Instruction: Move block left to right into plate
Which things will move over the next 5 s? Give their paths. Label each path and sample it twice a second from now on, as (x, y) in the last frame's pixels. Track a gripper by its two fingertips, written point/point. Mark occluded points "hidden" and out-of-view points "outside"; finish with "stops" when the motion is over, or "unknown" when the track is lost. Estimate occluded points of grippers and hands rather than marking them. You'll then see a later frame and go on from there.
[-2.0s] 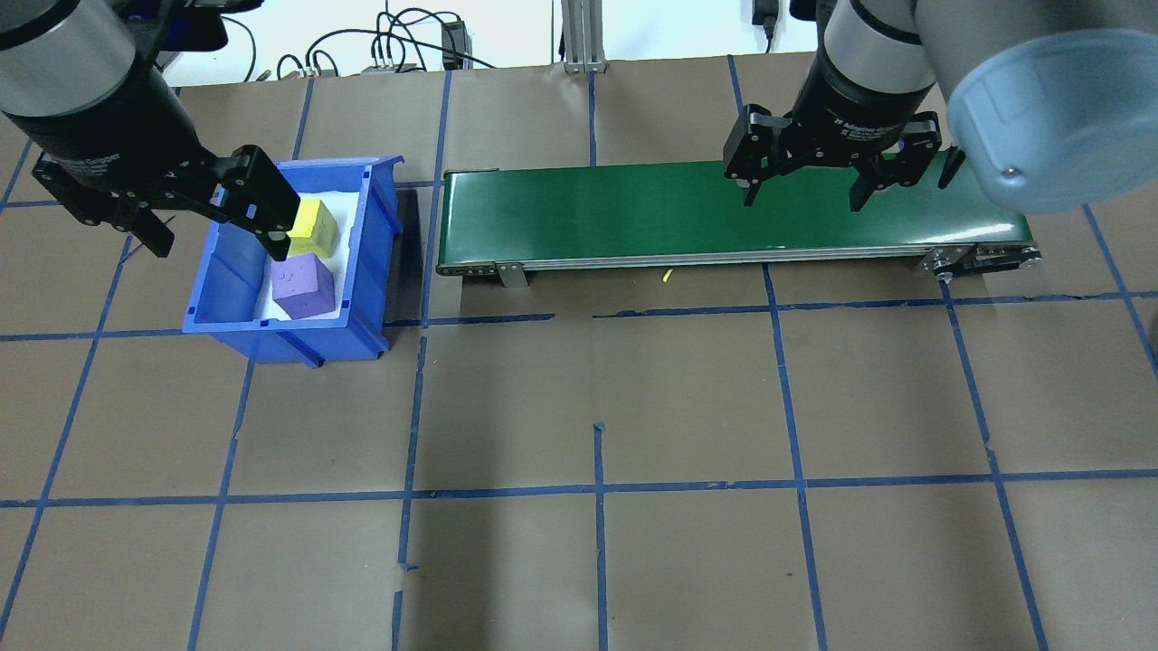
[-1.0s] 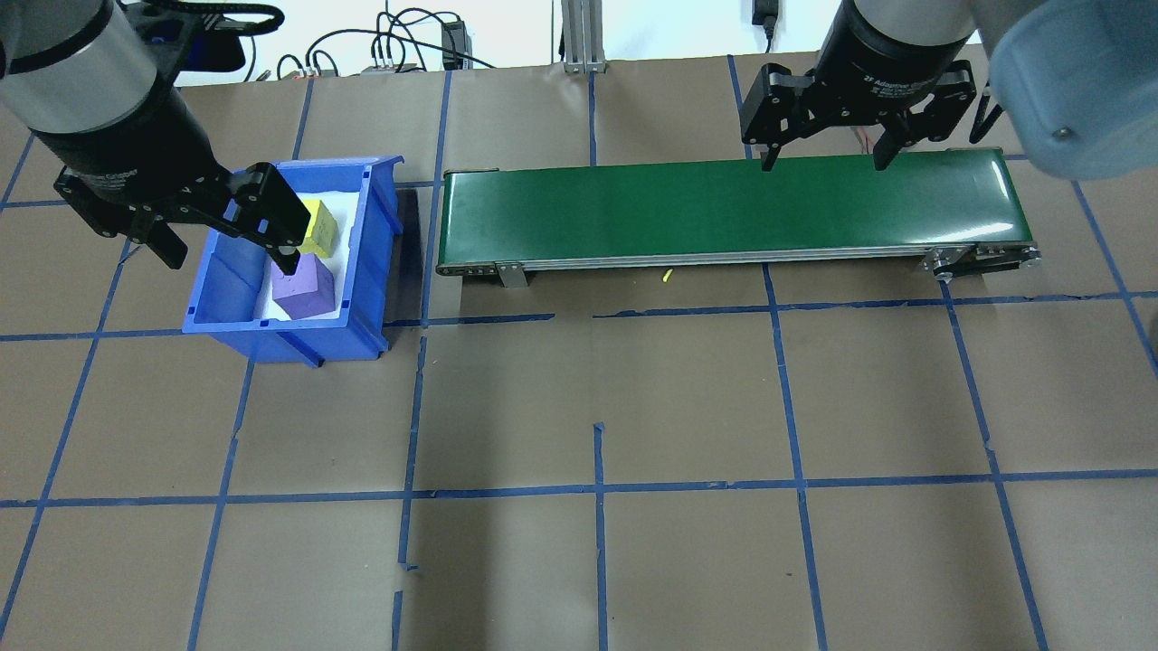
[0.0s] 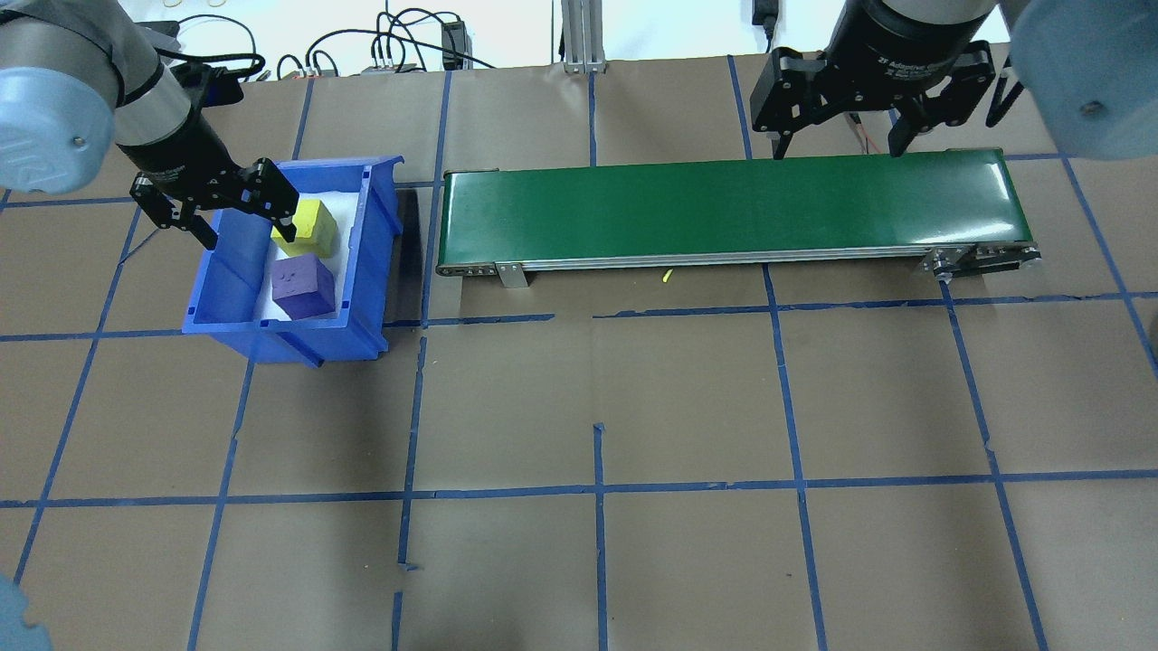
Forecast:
purple block: (302, 286) (302, 286) (302, 286) (298, 280) (277, 254) (300, 207) (386, 188) (437, 192) (476, 197) (499, 200) (523, 197)
robot's left gripper: (215, 242)/(289, 236) (243, 264)/(310, 254) (273, 287)/(321, 279) (300, 284)/(302, 284) (277, 255)/(279, 254) (297, 203)/(300, 202) (390, 187)/(393, 188) (447, 189)/(451, 190) (446, 188)/(507, 194) (451, 183)/(515, 188) (351, 163)/(423, 167)
robot's right gripper: (782, 150)/(885, 148) (809, 174)/(878, 171) (793, 149)/(892, 147) (786, 99)/(877, 97) (785, 118)/(878, 118) (788, 140)/(881, 140) (798, 175)/(876, 175) (807, 199)/(871, 200) (782, 199)/(886, 207) (777, 170)/(876, 180) (814, 154)/(907, 171)

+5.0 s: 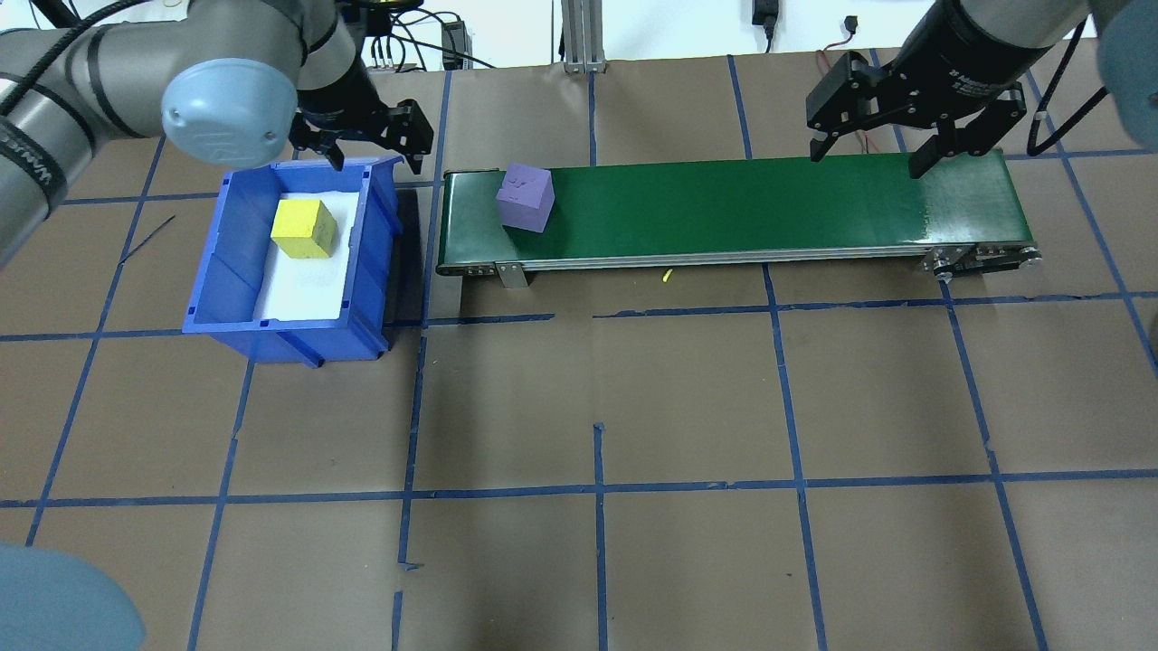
purple block: (525, 197) (548, 195) (571, 195) (595, 195) (620, 193) (645, 191) (670, 190) (694, 190) (718, 188) (740, 187) (764, 186)
yellow block: (304, 228) (304, 228) (304, 228) (304, 228) (305, 227) (306, 222) (315, 206) (386, 200) (444, 202) (461, 198) (479, 202)
robot's left gripper: (345, 163)/(417, 167) (258, 185)/(327, 191) (258, 207)/(322, 212) (267, 211)/(329, 216) (299, 227)/(321, 228) (308, 225)/(313, 225) (307, 204)/(313, 204) (392, 201)/(400, 200) (442, 203)/(451, 202) (450, 199)/(487, 194) (445, 197)/(508, 188)
robot's right gripper: (817, 153)/(909, 169) (872, 122)/(948, 144) (896, 96)/(951, 124) (943, 92)/(984, 126) (997, 112)/(1030, 147) (986, 122)/(1015, 154) (951, 143)/(972, 177) (937, 148)/(958, 182) (942, 144)/(965, 179) (927, 170)/(950, 207) (931, 181)/(957, 215)

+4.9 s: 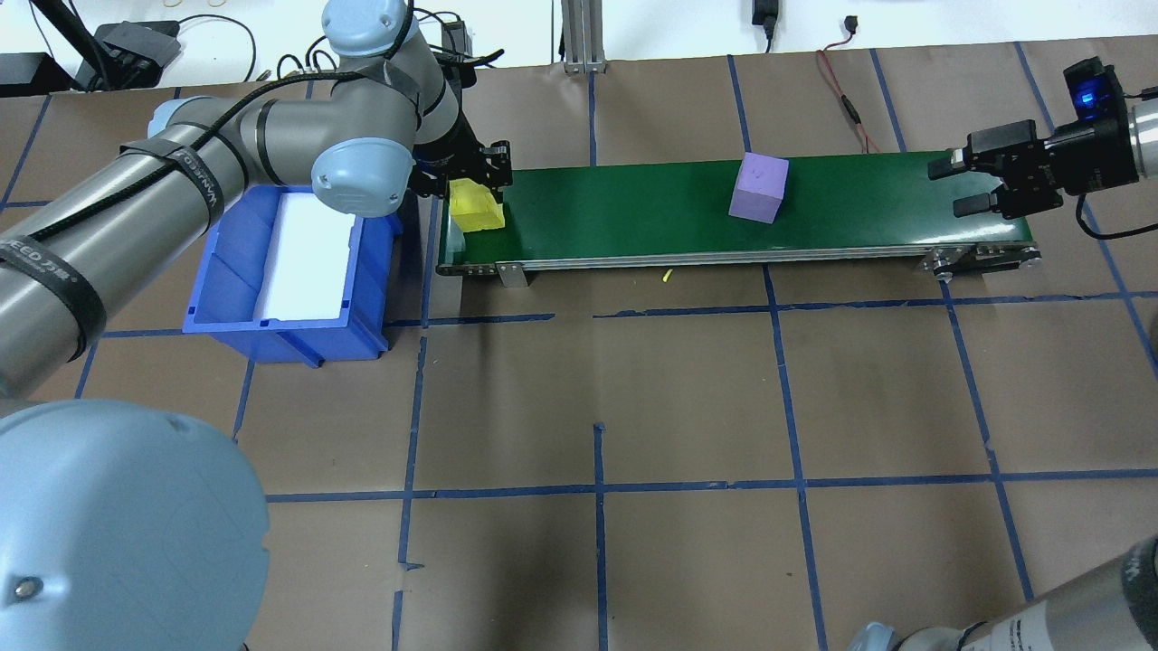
purple block: (758, 186) (781, 186) (805, 186) (828, 185) (846, 184) (849, 186) (855, 189) (878, 189) (949, 195) (1088, 247) hidden
yellow block: (476, 203) (490, 199) (512, 199) (534, 198) (556, 197) (577, 197) (599, 197) (620, 195) (643, 194) (667, 193) (692, 192)
robot's left gripper: (446, 200)/(509, 192) (422, 175)/(492, 166) (317, 182)/(403, 172) (181, 229)/(285, 228) (200, 247)/(304, 252) (206, 249)/(310, 254) (205, 248)/(309, 253) (205, 248)/(309, 253) (206, 248)/(310, 253) (197, 232)/(301, 235) (208, 224)/(309, 228)
robot's right gripper: (930, 175)/(955, 210) (932, 190)/(960, 221) (923, 183)/(952, 213) (860, 147)/(896, 177) (831, 159)/(865, 183) (845, 178)/(856, 184) (858, 184)/(859, 185) (885, 180)/(886, 181) (959, 188)/(960, 189) (1109, 238)/(1111, 239) outside

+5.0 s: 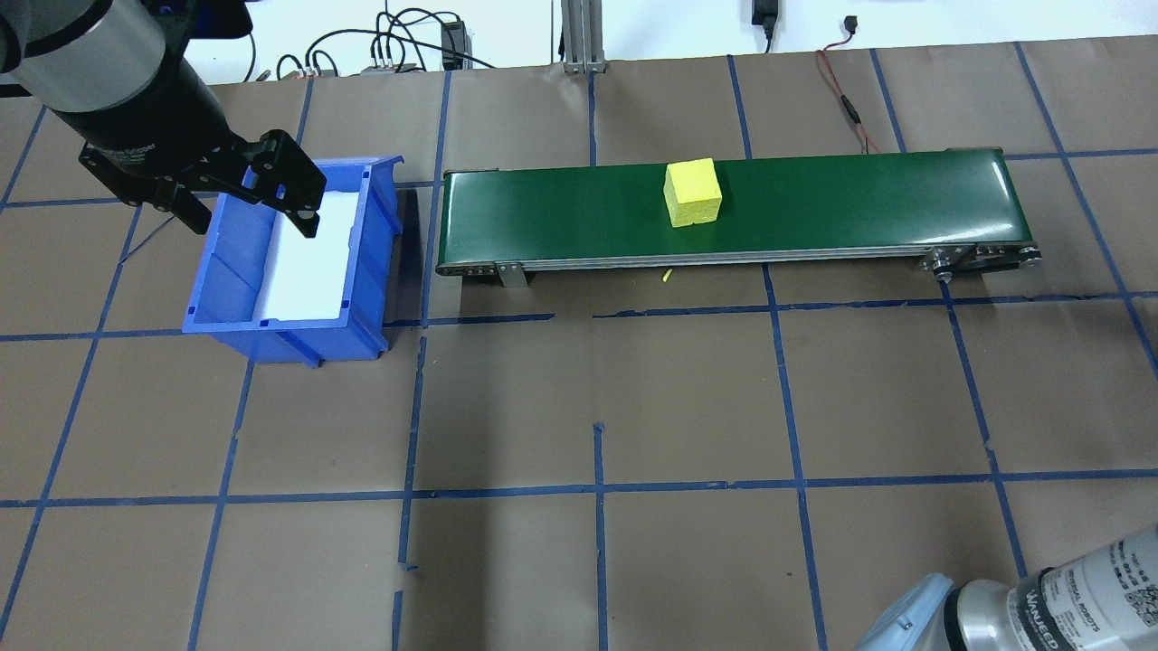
yellow block: (693, 192) (717, 192) (740, 191) (765, 190) (789, 188) (814, 188) (839, 186) (862, 186) (880, 186) (934, 199) (1062, 222)
robot's right gripper: outside outside outside outside (1134, 204)/outside (976, 160)/(1023, 159) (884, 176)/(931, 171) (859, 183)/(905, 180) (858, 193)/(889, 192) (890, 199)/(907, 197) (1036, 213)/(1055, 211)

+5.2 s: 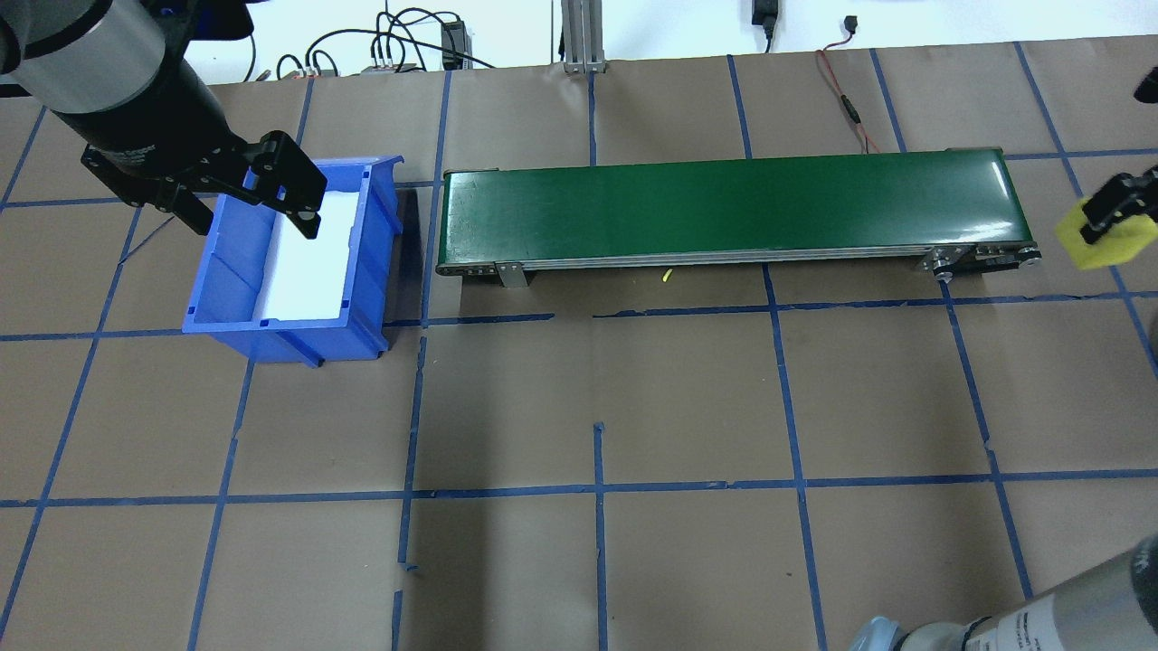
robot's right gripper: (1101, 244)/(1121, 242) outside outside outside outside outside outside outside outside (1028, 198)/(1141, 180) (827, 204)/(946, 208)

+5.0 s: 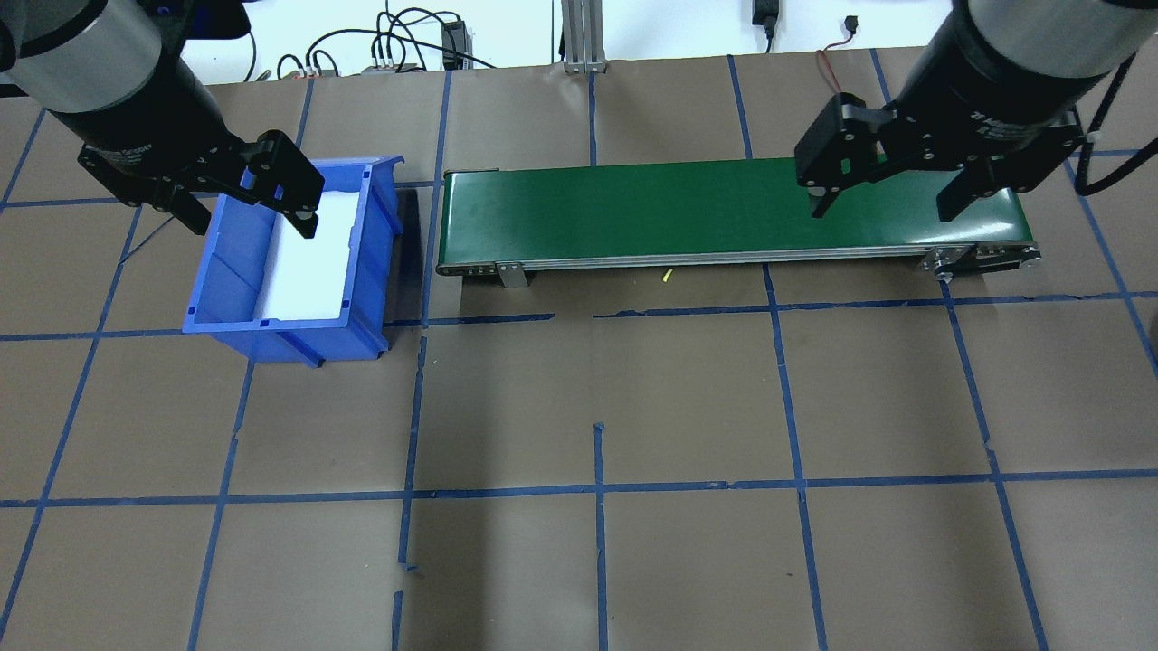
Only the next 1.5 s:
robot's right gripper: (822, 205)/(940, 209) (785, 221)/(901, 225) (789, 205)/(898, 207) (794, 140)/(901, 144)

